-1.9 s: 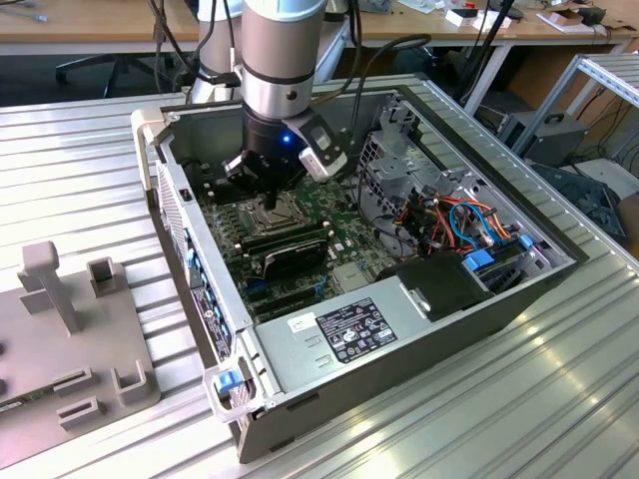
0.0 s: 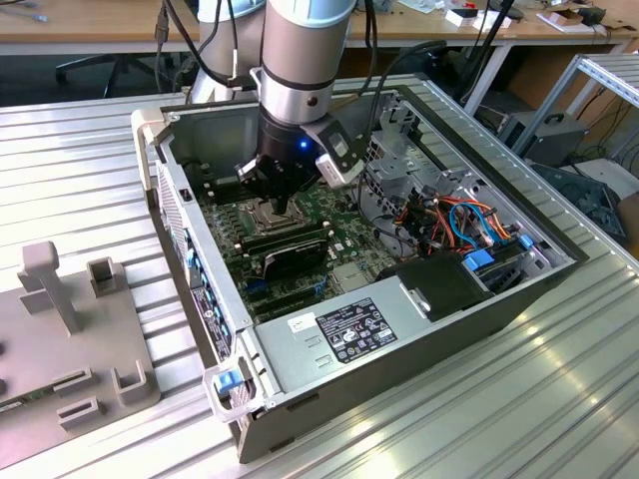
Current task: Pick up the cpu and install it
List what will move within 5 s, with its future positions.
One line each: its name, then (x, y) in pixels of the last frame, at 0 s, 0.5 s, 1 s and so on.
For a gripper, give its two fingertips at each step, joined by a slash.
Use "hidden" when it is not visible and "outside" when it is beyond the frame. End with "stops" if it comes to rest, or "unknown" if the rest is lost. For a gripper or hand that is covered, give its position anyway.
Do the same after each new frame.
metal CPU socket lever: (285, 217) (285, 217) (285, 217) (284, 218) (282, 220) (281, 223) (279, 225) stops
gripper: (280, 209)/(280, 209) (280, 210)/(279, 210) (279, 209)/(279, 209) (277, 211)/(277, 211) (273, 215)/(273, 215) (267, 225)/(266, 225) (266, 228)/(266, 228) (264, 229)/(263, 229) stops

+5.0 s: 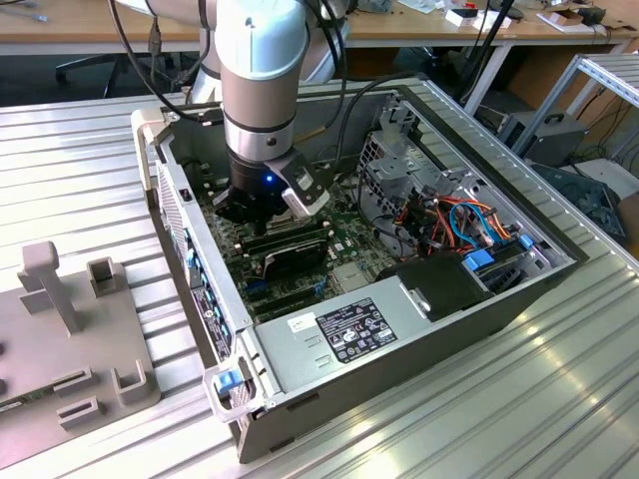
gripper: (260, 230)/(260, 230) (259, 230)/(259, 230) (259, 230)/(258, 230) (258, 229)/(258, 229) (258, 229)/(257, 230) (257, 229)/(256, 229) (257, 230)/(256, 230) (256, 229)/(256, 229) (257, 226)/(256, 227) (264, 225)/(264, 225) (279, 221)/(279, 221)

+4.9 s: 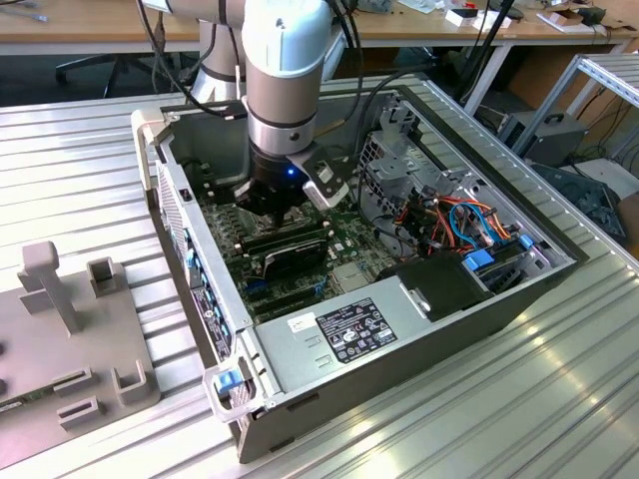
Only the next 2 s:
gripper: (277, 221)/(276, 221) (279, 218)/(279, 218) (277, 207)/(277, 207) (279, 192)/(278, 192) (280, 187)/(279, 187)

